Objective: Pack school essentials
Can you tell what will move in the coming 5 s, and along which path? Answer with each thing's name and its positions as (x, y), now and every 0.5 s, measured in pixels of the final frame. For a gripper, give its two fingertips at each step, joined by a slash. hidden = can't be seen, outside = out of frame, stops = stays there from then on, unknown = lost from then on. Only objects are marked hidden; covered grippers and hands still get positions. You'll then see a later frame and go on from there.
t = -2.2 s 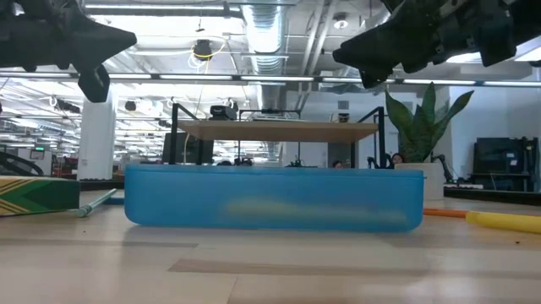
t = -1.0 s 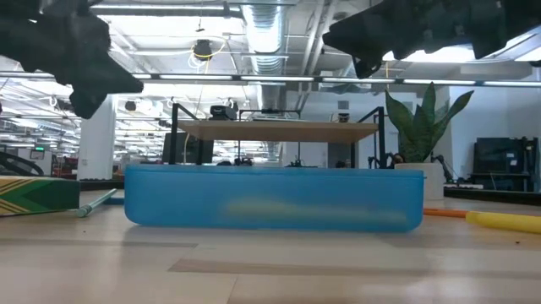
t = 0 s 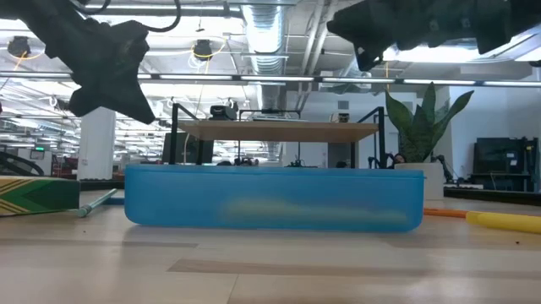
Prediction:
mint green pen: (96, 203) (96, 203) (96, 203) (96, 203) (96, 203) (76, 203) (87, 175) (163, 104) (217, 90) (251, 133) hidden
robot's left gripper: (152, 121)/(152, 120) (135, 155)/(142, 152) (108, 169)/(118, 166) (99, 179)/(112, 175) (109, 198)/(123, 195) (125, 200)/(131, 199) (162, 176)/(162, 176) (231, 89)/(231, 89) (287, 74)/(287, 74) (339, 119)/(339, 119) (325, 141)/(331, 136)
robot's right gripper: (336, 15)/(329, 25) (339, 13)/(331, 24) (340, 12)/(332, 22) (340, 12)/(332, 22) (340, 12)/(332, 22) (340, 13)/(332, 23) (341, 16)/(333, 26) outside/(340, 11) outside outside outside

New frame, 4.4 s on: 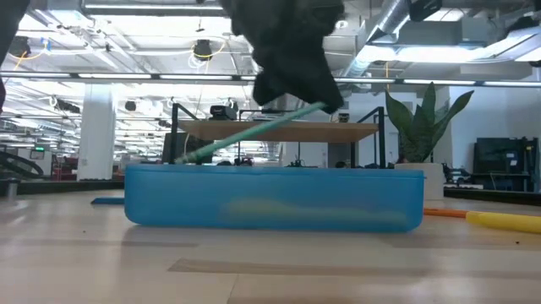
robot's left gripper: (336, 109)/(336, 109) (326, 142)/(331, 137) (289, 155)/(289, 154) (279, 141)/(276, 142) (316, 56)/(317, 47) (305, 64)/(307, 51) outside outside stops
robot's right gripper: outside outside outside outside outside/(420, 4) (444, 29)/(431, 42) (462, 92)/(449, 103) (429, 167)/(423, 170) (381, 200)/(379, 200) (390, 224)/(387, 221) (403, 221)/(402, 220)

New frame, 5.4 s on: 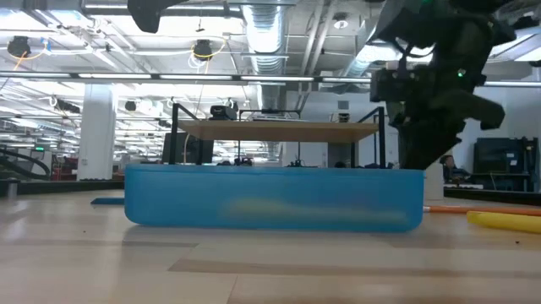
robot's right gripper: (402, 184)/(402, 184) (418, 192)/(412, 191) (435, 230)/(425, 224) (428, 223)/(427, 223) (419, 205)/(419, 205) (416, 202)/(413, 201) (424, 211)/(414, 207) (422, 223)/(415, 219) (418, 220)/(417, 220) (408, 199)/(408, 199) (385, 155)/(385, 155)

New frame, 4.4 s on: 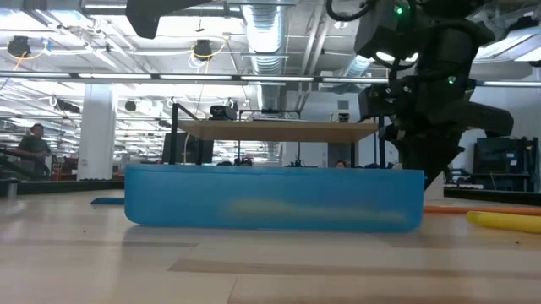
robot's right gripper: (409, 202)/(409, 202) (394, 169)/(394, 169) (397, 140)/(397, 141) (400, 138)/(396, 140) (405, 142)/(399, 144) (426, 160)/(417, 163) (418, 215)/(400, 212) (416, 231)/(407, 228) (418, 231)/(412, 229) (415, 227)/(415, 227) (411, 212)/(411, 212)

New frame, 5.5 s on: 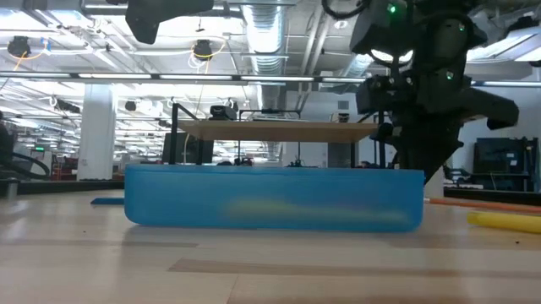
orange pencil: (482, 204) (452, 151) (353, 100) (296, 149) hidden hidden hidden hidden hidden hidden hidden
translucent blue pencil case: (274, 198) (274, 198) (274, 198) (274, 198) (284, 198) (290, 198) stops
robot's left gripper: (212, 1)/outside outside outside outside outside outside outside (179, 3)/outside (189, 12)/outside (187, 34)/(184, 15) (170, 74)/(167, 60)
robot's right gripper: (409, 199)/(409, 199) (373, 107)/(373, 107) (279, 29)/(279, 29) (209, 85)/(209, 85) (210, 100)/(206, 110) (255, 42)/(245, 59) (339, 13)/(322, 32) (345, 23)/(329, 41) (344, 29)/(329, 45) (346, 34)/(331, 50) (347, 36)/(331, 52)

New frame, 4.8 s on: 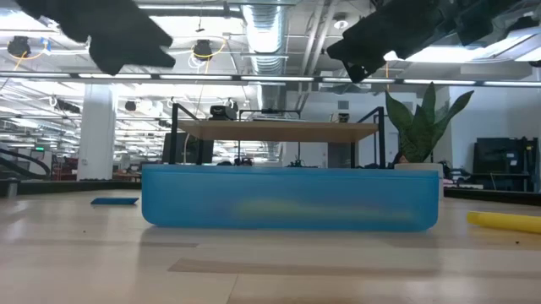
blue eraser: (115, 201) (115, 201) (115, 201) (115, 201) (115, 201) (115, 201) (115, 201) (113, 197) (144, 162) (184, 119) (220, 93)
robot's left gripper: (174, 62)/(171, 45) (167, 89)/(163, 75) (162, 114)/(165, 106) (151, 136)/(151, 131) (131, 154)/(128, 149) (137, 151)/(138, 148) (130, 174)/(127, 177) (126, 202)/(119, 210) (122, 207)/(120, 209) (156, 159)/(156, 159) (239, 100)/(239, 100)
robot's right gripper: (347, 36)/(331, 52) (347, 35)/(331, 52) (350, 43)/(334, 58) (354, 51)/(337, 66) (366, 56)/(349, 72) (373, 58)/(356, 74) (375, 61)/(357, 75) (374, 61)/(356, 75) (374, 61)/(357, 75) (392, 31)/(375, 47) (398, 20)/(382, 35)

